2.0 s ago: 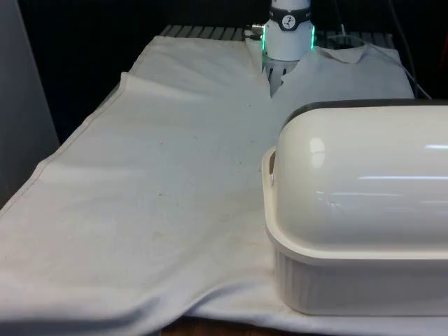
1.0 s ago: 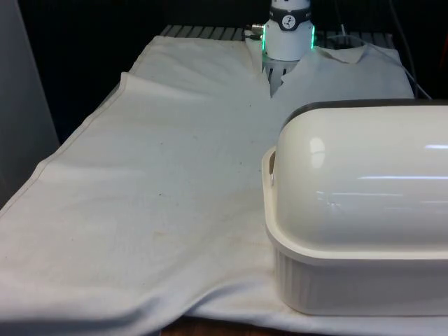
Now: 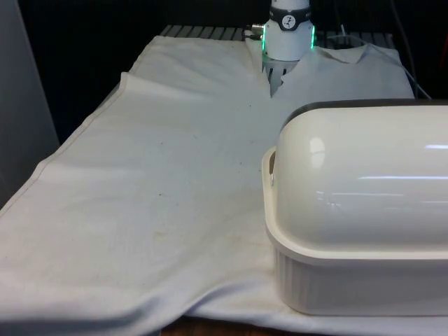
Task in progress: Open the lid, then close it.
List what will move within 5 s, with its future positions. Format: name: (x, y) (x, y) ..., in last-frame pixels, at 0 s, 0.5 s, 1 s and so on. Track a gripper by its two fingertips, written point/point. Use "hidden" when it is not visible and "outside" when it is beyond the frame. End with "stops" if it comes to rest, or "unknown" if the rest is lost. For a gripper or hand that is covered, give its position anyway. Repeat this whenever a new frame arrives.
black two-finger gripper: outside (314, 15)/(318, 15) (320, 32)/(324, 32) (328, 53)/(333, 53) (335, 77)/(341, 77) (342, 102)/(348, 102) (346, 124)/(352, 124) (349, 127)/(355, 127) (357, 133)/(362, 133) (364, 134)/(369, 134) (370, 131)/(375, 131)

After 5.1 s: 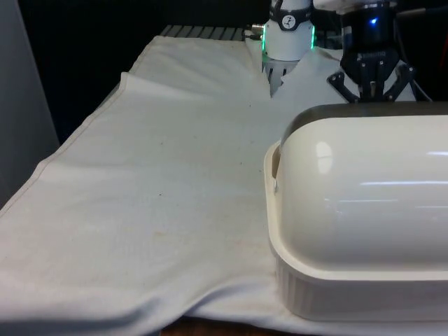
tinted lid with copper handle: (367, 131) (369, 130) (371, 131) (372, 133) (373, 134) stops
black two-finger gripper: (371, 130)/(377, 130) (379, 118)/(384, 118) (386, 104)/(392, 104) (388, 98)/(394, 98) (377, 91)/(384, 90) (373, 81)/(380, 81) (383, 83)/(391, 83) (401, 92)/(409, 92) (414, 96)/(422, 96) (428, 100)/(435, 100) (440, 104)/(446, 103)

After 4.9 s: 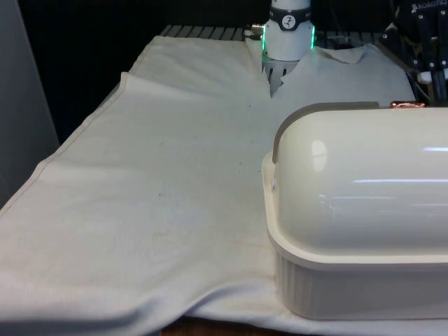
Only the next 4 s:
tinted lid with copper handle: (374, 137) (373, 134) (370, 130) (367, 131) (365, 134) stops
black two-finger gripper: (438, 104)/(445, 103) (446, 107)/(447, 106) (447, 109)/(447, 108) (447, 112)/(447, 112) (436, 111)/(439, 111) (412, 107)/(417, 107) (387, 108)/(392, 108) (365, 108)/(370, 108) (340, 102)/(345, 102)

